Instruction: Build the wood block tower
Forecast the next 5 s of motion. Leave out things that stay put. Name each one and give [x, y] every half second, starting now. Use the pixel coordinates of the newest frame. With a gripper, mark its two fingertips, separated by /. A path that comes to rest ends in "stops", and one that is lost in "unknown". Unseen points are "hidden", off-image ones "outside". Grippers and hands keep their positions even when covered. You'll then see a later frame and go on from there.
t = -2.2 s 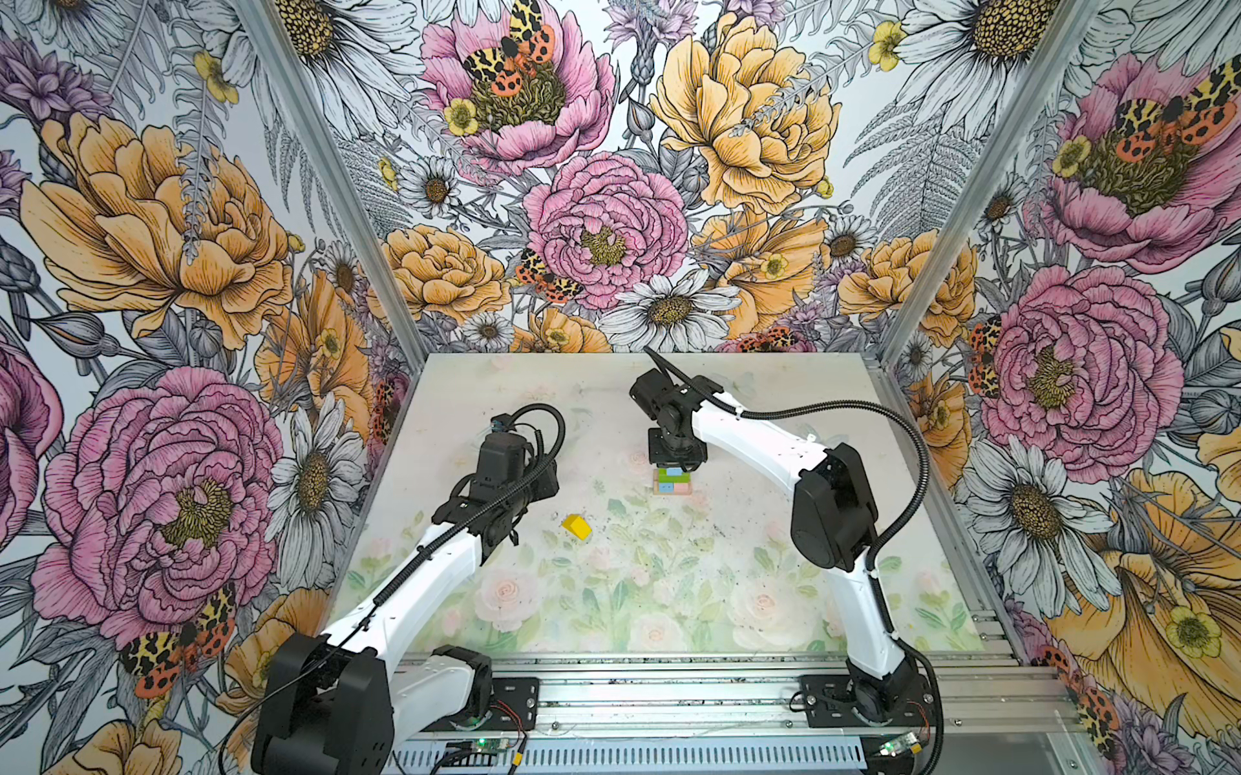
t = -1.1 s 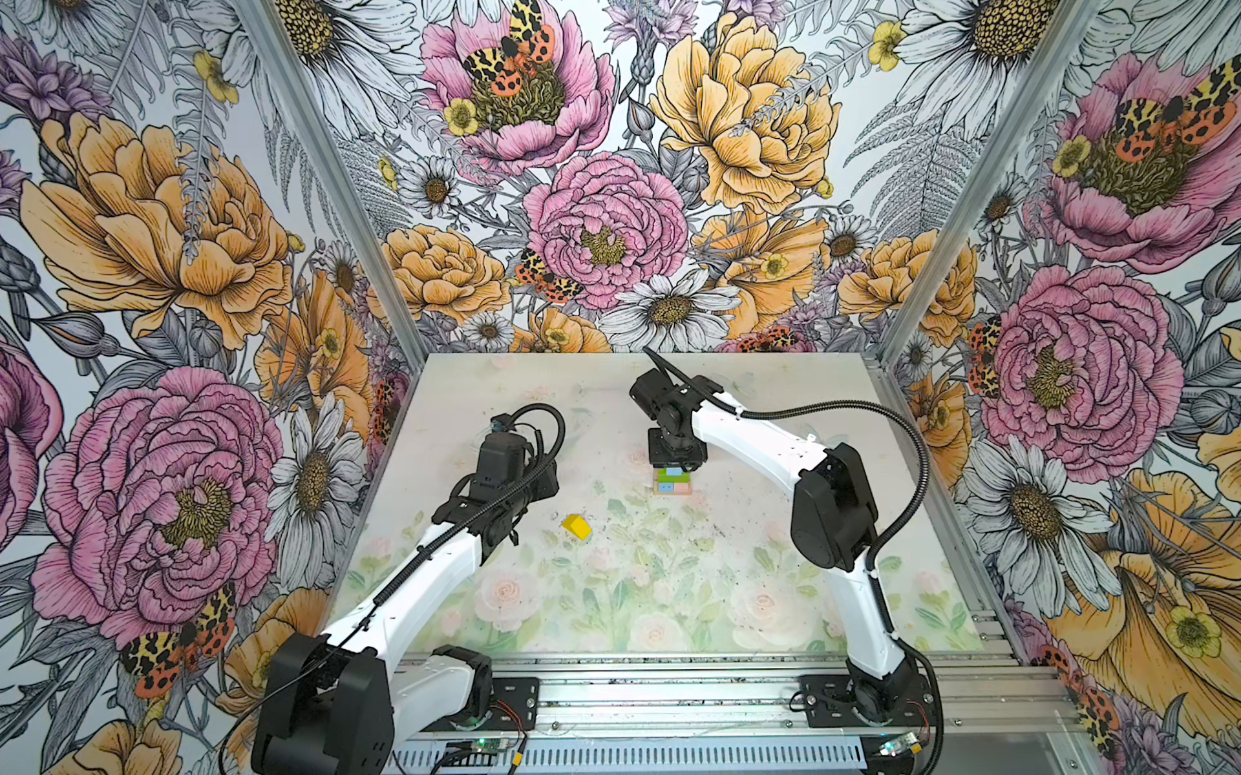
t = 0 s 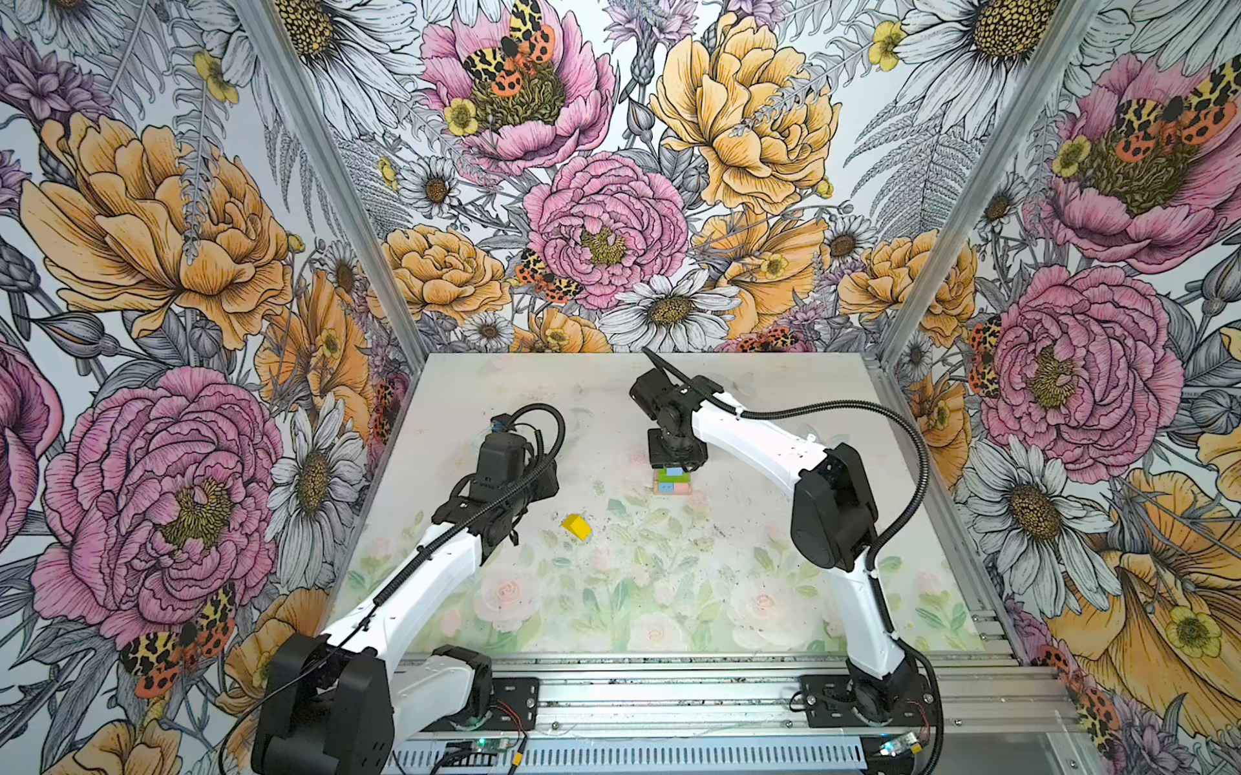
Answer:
yellow triangular block: [576, 525] [576, 525] [576, 525] [576, 525] [576, 525] [576, 526] [578, 527] [584, 521] [596, 493] [599, 488] [596, 512]
left gripper: [531, 492]/[553, 494] [531, 492]/[553, 494] [551, 519]/[580, 510] [555, 527]/[585, 512] [559, 534]/[589, 515] [563, 539]/[592, 518] [565, 534]/[587, 519] [572, 525]/[594, 514] [585, 494]/[608, 490] [587, 488]/[610, 485] [584, 513]/[607, 503]
right gripper: [659, 467]/[690, 467] [659, 457]/[694, 457] [708, 455]/[737, 455] [726, 465]/[747, 455] [744, 475]/[756, 455] [758, 482]/[764, 455] [757, 483]/[763, 456] [756, 484]/[762, 457] stops

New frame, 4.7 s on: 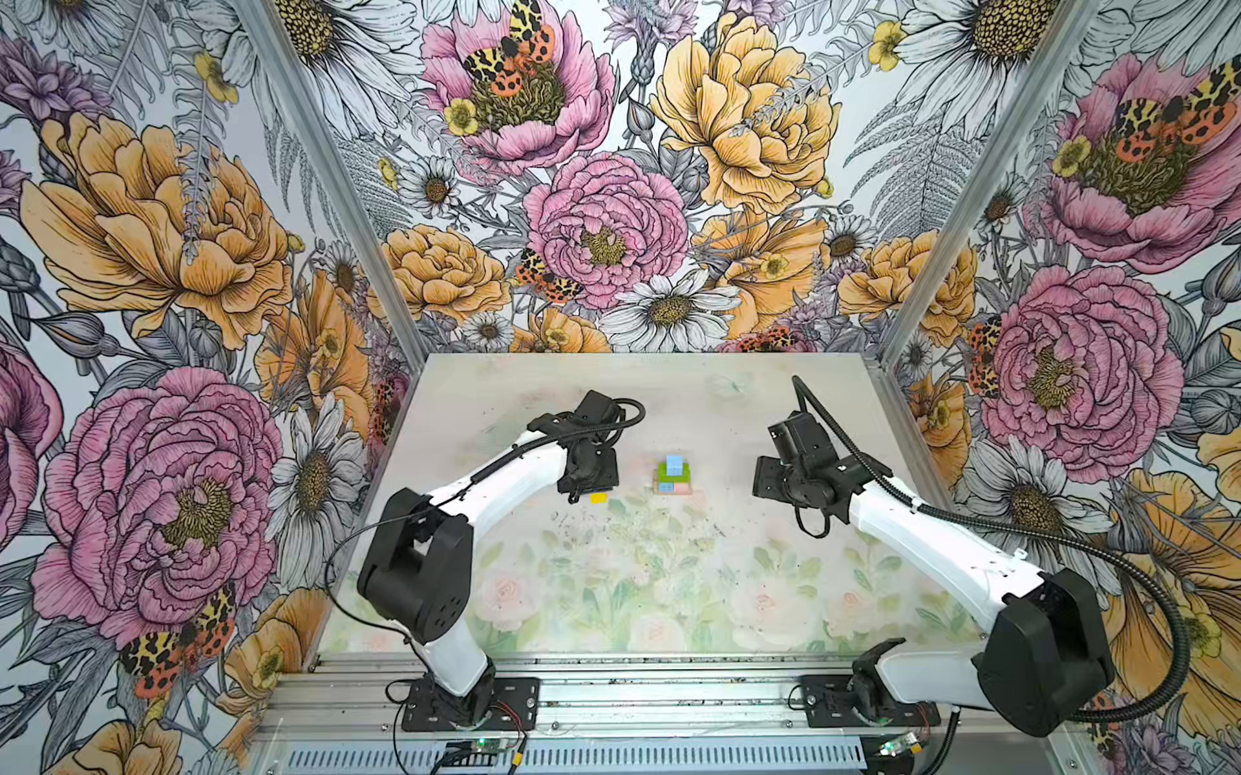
left gripper: [586, 494]/[609, 490] [584, 521]/[606, 508] [584, 528]/[601, 510] [584, 527]/[599, 506] [573, 502]/[592, 486] [578, 484]/[602, 477] [580, 535]/[605, 516] [580, 548]/[605, 530] [582, 536]/[607, 521] stops

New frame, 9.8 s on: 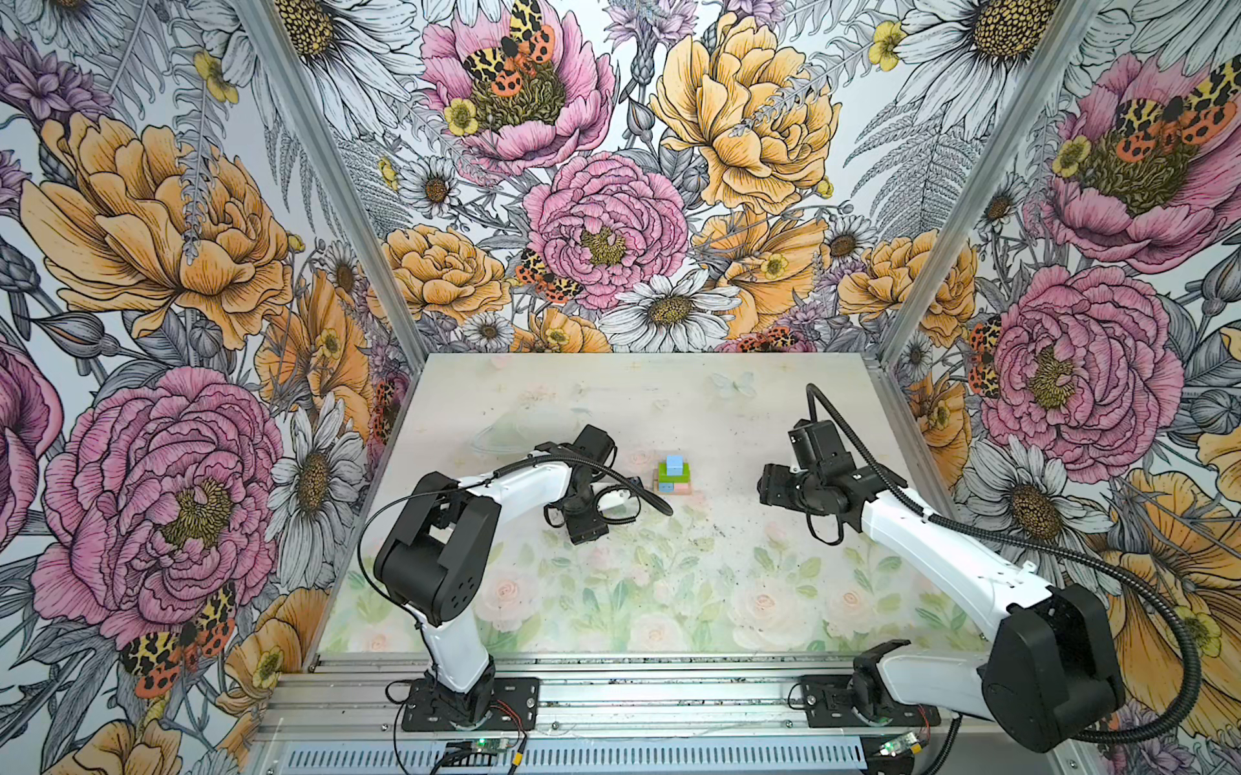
left gripper: [582, 537]/[607, 523] [583, 530]/[609, 517] [596, 521]/[620, 505] stops

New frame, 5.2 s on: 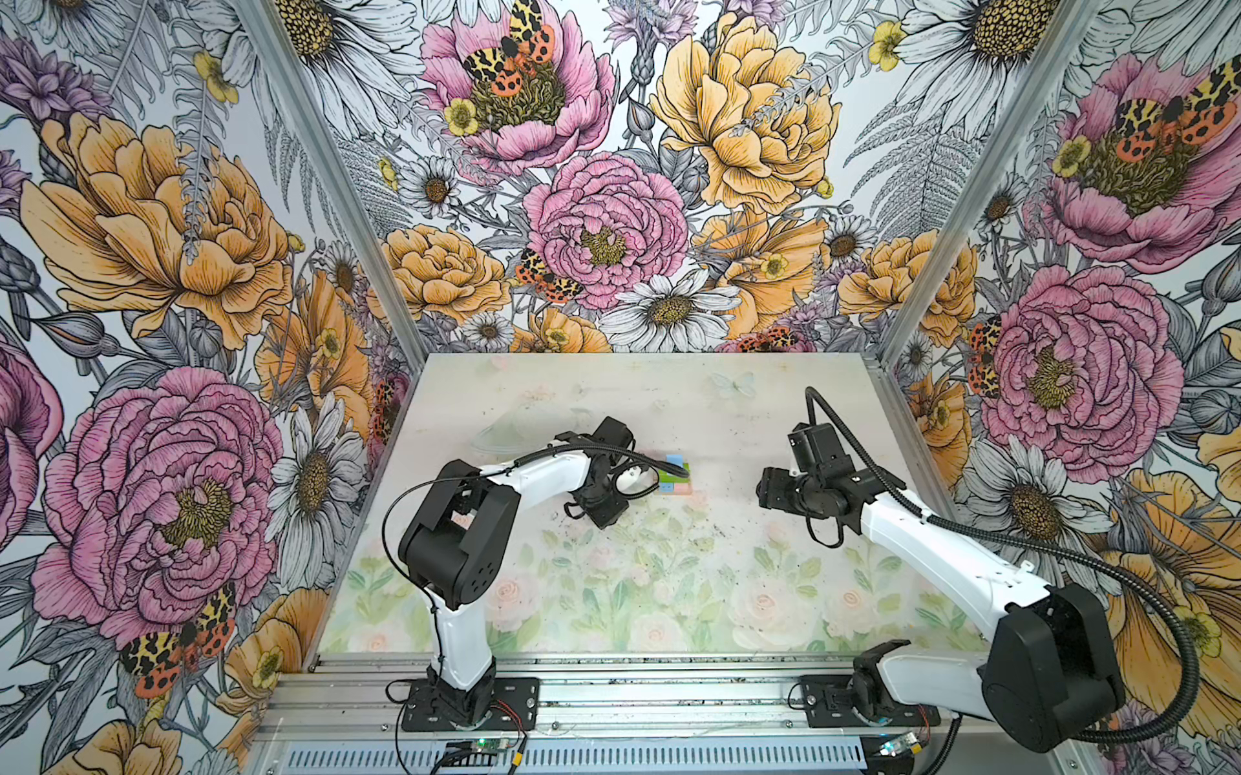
yellow triangular block: hidden hidden hidden hidden hidden [636, 467] [661, 452] [677, 456] stops
left gripper: [601, 525]/[622, 508] [601, 525]/[622, 508] [603, 523]/[625, 505] [606, 517]/[627, 500] [613, 498]/[633, 480] [624, 479]/[643, 461] [649, 463]/[669, 446] [663, 465]/[683, 450] stops

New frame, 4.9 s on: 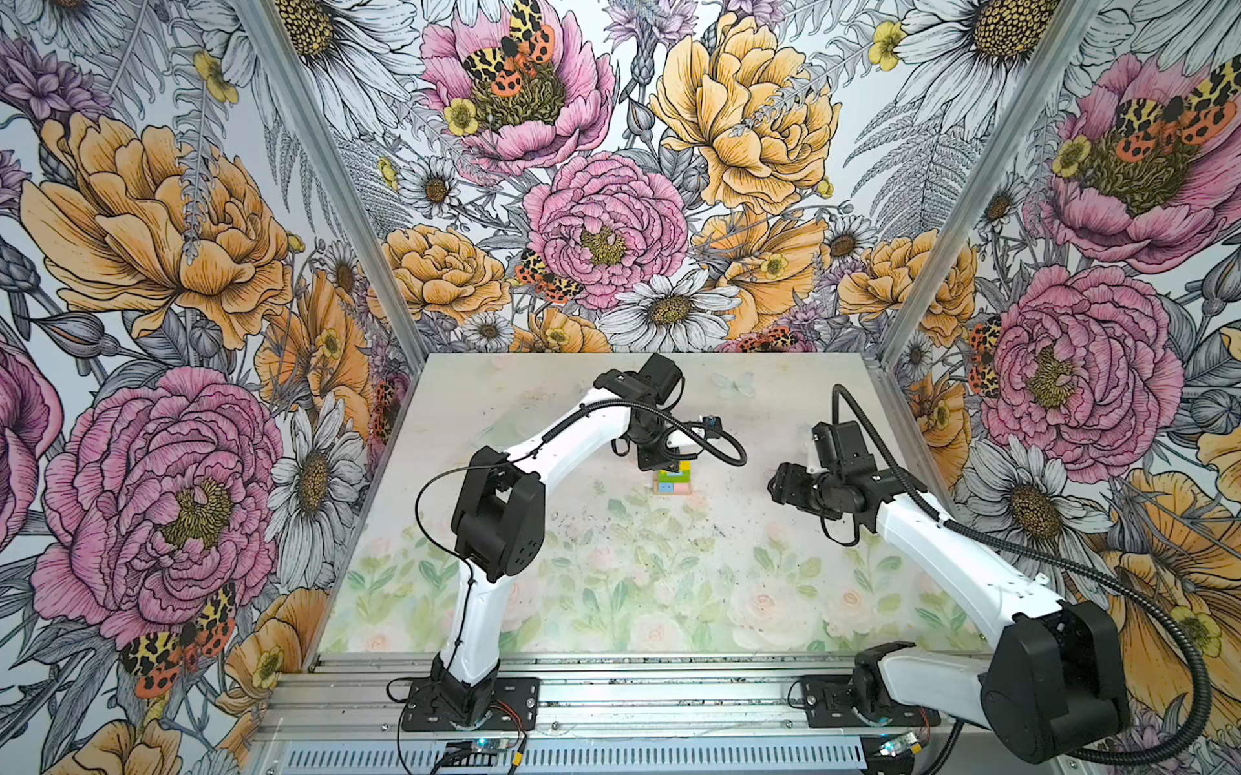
left gripper: [665, 471]/[683, 457] [664, 467]/[681, 455] [663, 465]/[681, 453] [662, 465]/[681, 453] [661, 465]/[681, 453] [660, 464]/[682, 451] [659, 455]/[685, 441] [657, 433]/[685, 420] [621, 417]/[642, 394] [612, 489]/[632, 455] [623, 506]/[641, 478]
right gripper: [770, 496]/[776, 475] [770, 497]/[776, 475] [770, 498]/[776, 475] [770, 498]/[776, 475] [770, 498]/[776, 475] [770, 498]/[776, 475] [770, 498]/[776, 475] [770, 496]/[776, 475] [764, 465]/[772, 443] [717, 428]/[727, 413] [679, 424]/[691, 410]

